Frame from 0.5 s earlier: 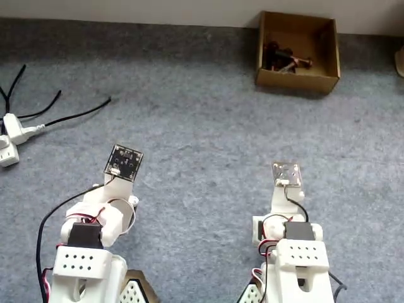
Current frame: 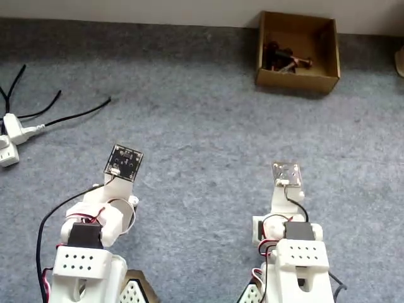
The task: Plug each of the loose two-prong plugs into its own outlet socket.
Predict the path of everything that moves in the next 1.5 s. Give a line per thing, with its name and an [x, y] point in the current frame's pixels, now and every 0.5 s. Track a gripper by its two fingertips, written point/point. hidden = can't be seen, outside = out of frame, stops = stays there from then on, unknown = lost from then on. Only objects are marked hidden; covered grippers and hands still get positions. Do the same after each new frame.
left gripper: [126, 205]/[120, 204] [127, 212]/[121, 210] [127, 220]/[121, 219] [127, 223]/[121, 222]

